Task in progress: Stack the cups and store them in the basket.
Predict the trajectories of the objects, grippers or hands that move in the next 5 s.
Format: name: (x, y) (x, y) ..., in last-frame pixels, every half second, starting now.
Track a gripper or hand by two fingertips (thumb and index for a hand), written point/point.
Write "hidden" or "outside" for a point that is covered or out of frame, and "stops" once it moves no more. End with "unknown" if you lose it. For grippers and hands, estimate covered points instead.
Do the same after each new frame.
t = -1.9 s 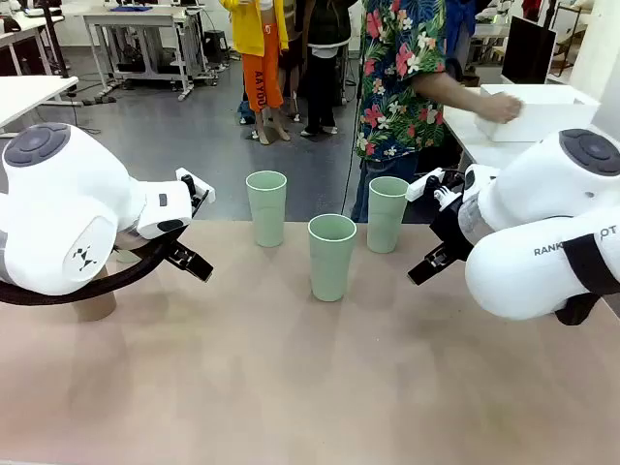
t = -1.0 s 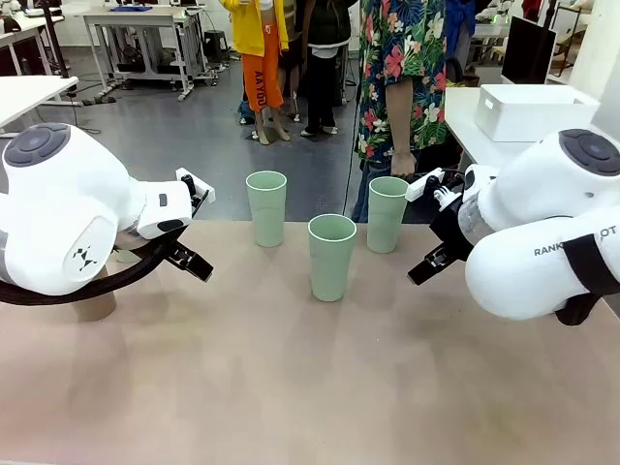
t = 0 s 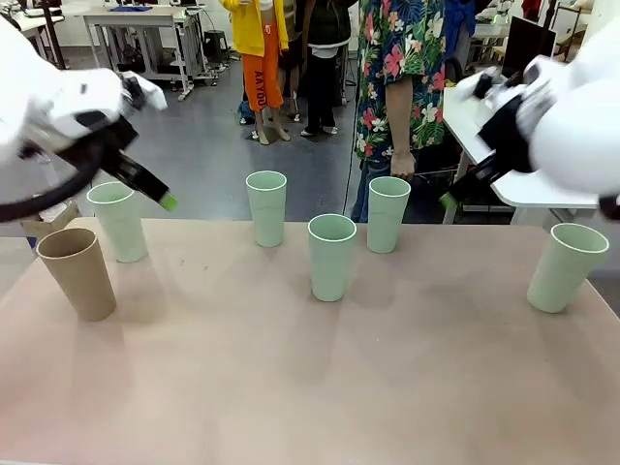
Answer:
hand on the left: (414, 176)/(407, 181) (415, 176)/(408, 181) (415, 176)/(409, 181) (416, 176)/(410, 181) (416, 176)/(409, 181) (416, 176)/(409, 181) (416, 176)/(409, 181) (412, 175)/(405, 180) (394, 170)/(388, 175) (359, 171)/(352, 175) (321, 184)/(313, 188)
robot's left gripper: (174, 209)/(145, 189) (75, 181)/(75, 159) outside (5, 196)/(21, 170) (18, 201)/(34, 172) stops
robot's right gripper: (478, 184)/(443, 205) (567, 147)/(553, 169) outside outside outside stops

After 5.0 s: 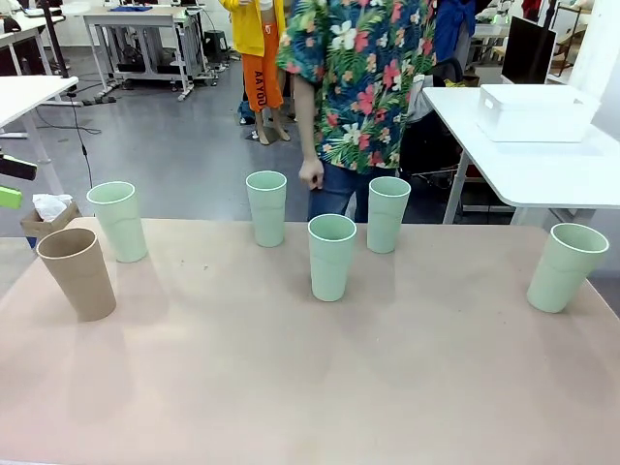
hand on the left: (321, 184)/(313, 188) (293, 186)/(286, 191) (265, 188)/(260, 195) (259, 189)/(254, 197) (258, 194)/(253, 202) (258, 195)/(254, 204) (263, 193)/(258, 201) (269, 192)/(264, 201) stops
robot's left gripper: (20, 202)/(35, 174) (20, 202)/(35, 174) (20, 202)/(35, 174) (20, 202)/(35, 174) (20, 202)/(35, 174) (20, 202)/(35, 174) (20, 202)/(35, 174) (24, 201)/(38, 175) (22, 208)/(37, 183) outside/(18, 200) (9, 253)/(31, 222)
robot's right gripper: outside outside outside outside outside outside outside outside (615, 170)/outside (618, 200)/outside (611, 219)/outside

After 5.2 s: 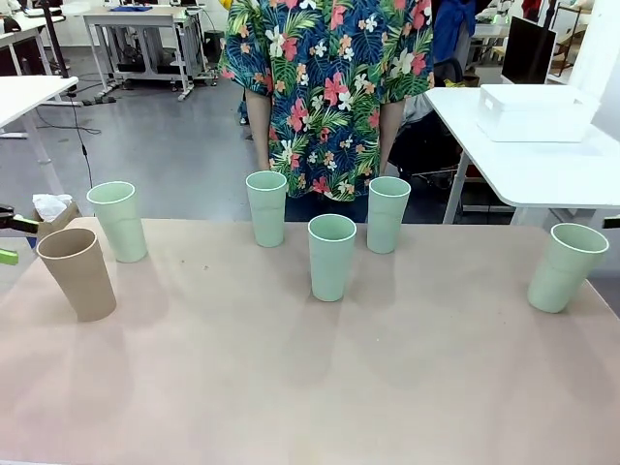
robot's left gripper: (18, 261)/(38, 231) (19, 261)/(39, 231) (30, 275)/(47, 244) (35, 282)/(53, 249) (43, 275)/(60, 242) (47, 276)/(65, 243) (55, 285)/(77, 252) (61, 287)/(85, 255) (76, 293)/(101, 261) (85, 298)/(112, 266) (85, 303)/(111, 270)
robot's right gripper: (604, 226)/outside (604, 227)/outside (596, 234)/outside (577, 246)/(604, 272) (569, 250)/(597, 276) (565, 252)/(593, 278) (563, 254)/(591, 279) (556, 258)/(585, 284) (549, 263)/(579, 288) (540, 266)/(570, 291) (535, 268)/(565, 293)

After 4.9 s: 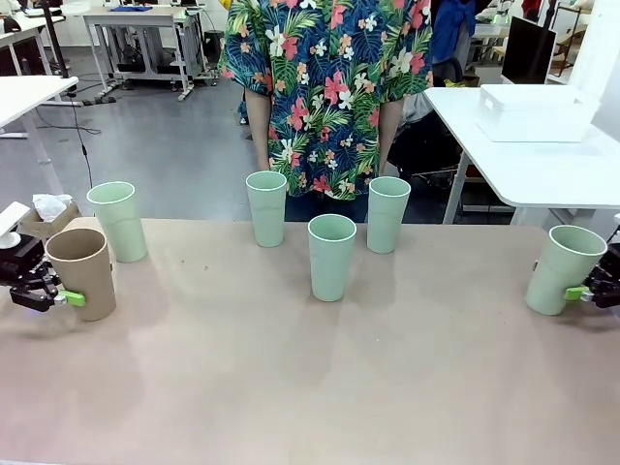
brown cup: (83, 274) (82, 274) (80, 274) (78, 272) (75, 270) (78, 257) (90, 233) (108, 222) (114, 216) stops
green cup: (564, 269) (565, 270) (565, 270) (565, 270) (565, 270) (564, 260) (551, 233) (532, 221) (520, 219) stops
robot's left gripper: (85, 302)/(111, 270) (85, 306)/(110, 273) (90, 303)/(110, 276) (100, 292)/(108, 280) (87, 300)/(107, 272) (91, 282)/(110, 255) (103, 263)/(120, 234) (127, 249)/(143, 220) (133, 247)/(149, 220) stops
robot's right gripper: (536, 268)/(566, 293) (536, 267)/(567, 291) (537, 266)/(562, 286) (541, 271)/(550, 279) (537, 265)/(564, 286) (537, 253)/(561, 273) (525, 227)/(543, 244) (506, 212)/(519, 229) (492, 214)/(504, 230) stops

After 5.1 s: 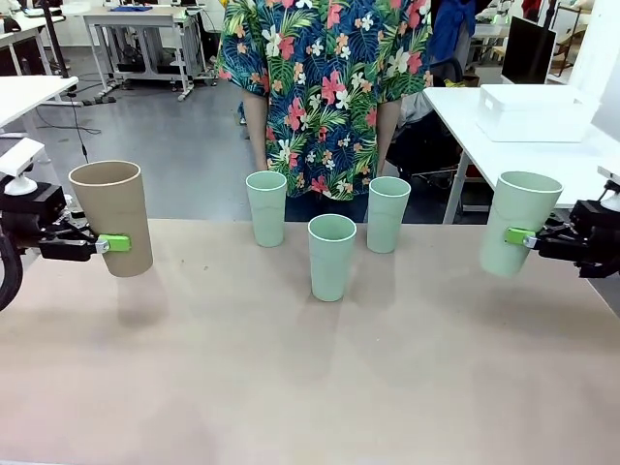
green cup: (267, 207) (267, 207) (268, 207) (263, 196) (210, 129) (134, 78) (116, 144) (104, 184) stops
green cup: (387, 213) (387, 213) (387, 213) (396, 200) (461, 148) (536, 116) (532, 163) (530, 191) stops
green cup: (331, 256) (331, 256) (331, 256) (331, 256) (331, 256) (331, 256) (331, 256) (331, 256) (331, 256) (350, 229) (428, 158)
hand on the left: (270, 192)/(265, 201) (269, 178)/(245, 199) (277, 173)/(241, 195) (280, 163)/(239, 180) (234, 97)/(179, 101) (168, 46)/(94, 35) (151, 111)/(68, 103) (141, 147)/(59, 137) (145, 153)/(81, 139) (145, 176)/(94, 163) (131, 109)/(67, 89)
hand on the right: (372, 191)/(376, 199) (388, 184)/(401, 206) (385, 179)/(411, 202) (383, 162)/(421, 181) (443, 103)/(495, 119) (511, 69)/(583, 75) (505, 124)/(583, 129) (448, 164)/(518, 174) (337, 186)/(378, 209) (344, 183)/(376, 214) (415, 108)/(466, 133)

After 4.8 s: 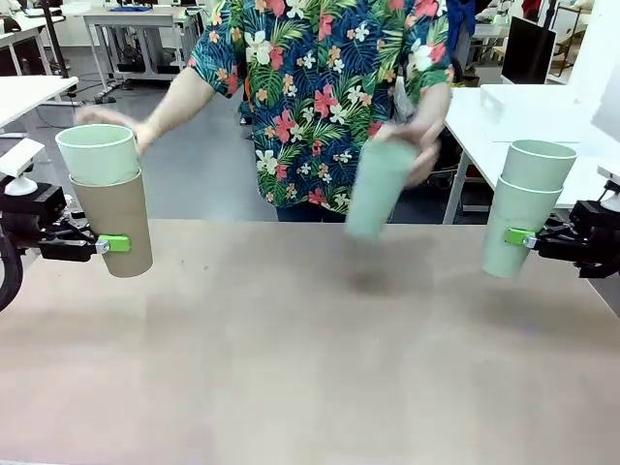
green cup: (379, 188) (501, 113) (548, 104) (544, 140) (541, 163) stops
green cup: hidden (75, 17) (81, 59) (92, 128) (94, 151) stops
hand on the left: (139, 148)/(77, 124) (120, 51)/(51, 35) (119, 43)/(41, 32) (130, 96)/(41, 84) (144, 106)/(27, 101) (217, 160)/(166, 160) (266, 196)/(256, 199) (275, 201)/(267, 204) (270, 203)/(261, 205) (264, 205)/(255, 208) (269, 207)/(260, 210)
hand on the right: (375, 138)/(412, 172) (475, 64)/(548, 73) (515, 57)/(601, 58) (515, 95)/(598, 99) (510, 115)/(601, 87) (444, 172)/(482, 164) (392, 203)/(398, 207) (371, 201)/(377, 203) stops

